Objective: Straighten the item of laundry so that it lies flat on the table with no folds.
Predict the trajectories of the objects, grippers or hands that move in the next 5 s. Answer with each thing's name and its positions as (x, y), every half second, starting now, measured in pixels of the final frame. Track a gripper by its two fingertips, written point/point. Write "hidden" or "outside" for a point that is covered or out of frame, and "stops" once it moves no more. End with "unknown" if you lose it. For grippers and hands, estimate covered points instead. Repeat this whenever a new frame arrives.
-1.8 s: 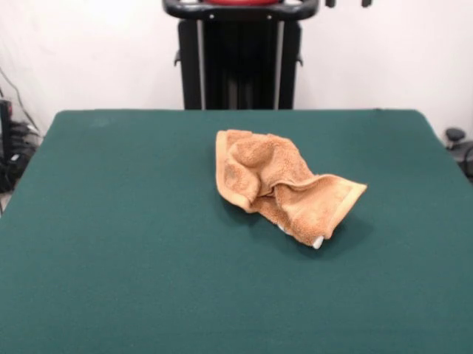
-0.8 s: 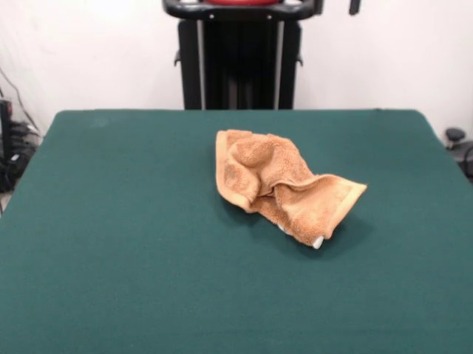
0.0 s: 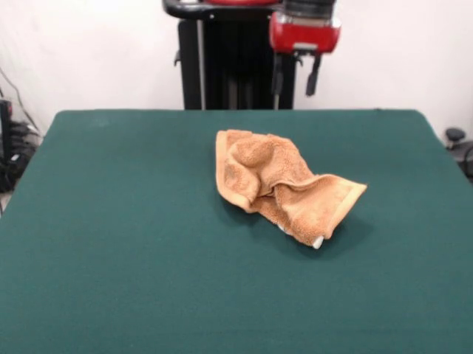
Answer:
gripper: (309, 90)/(285, 88) (294, 118)/(271, 116) (291, 129)/(269, 127) (266, 129)/(243, 127) (249, 131)/(227, 129) (261, 135)/(239, 134) (275, 136)/(252, 135) (271, 141)/(247, 139) (269, 141)/(244, 139) (267, 147)/(242, 144) (276, 152)/(251, 149)

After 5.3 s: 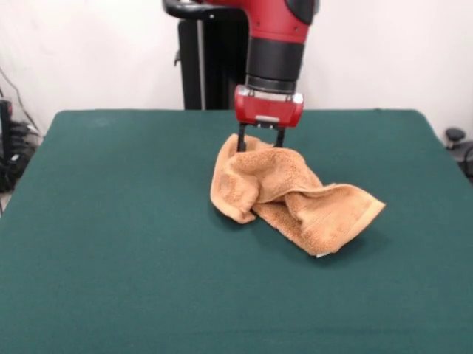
gripper: (272, 163)/(247, 160) (268, 184)/(244, 181) (268, 185)/(244, 182) (269, 181)/(245, 178) (295, 142)/(269, 140) (306, 122)/(279, 120) (300, 128)/(271, 125) (264, 152)/(235, 148) (263, 177)/(234, 173) (274, 197)/(247, 193) (259, 215)/(233, 210)

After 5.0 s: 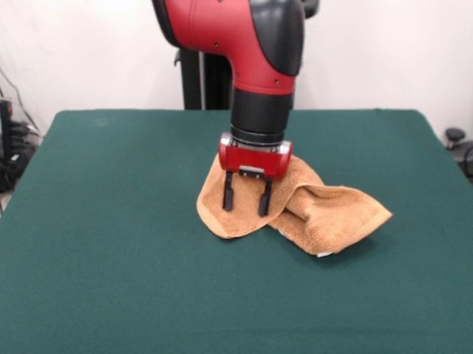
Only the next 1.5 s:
gripper: (259, 215)/(233, 210) (257, 221)/(231, 216) (253, 223)/(235, 220) (243, 223)/(243, 223)

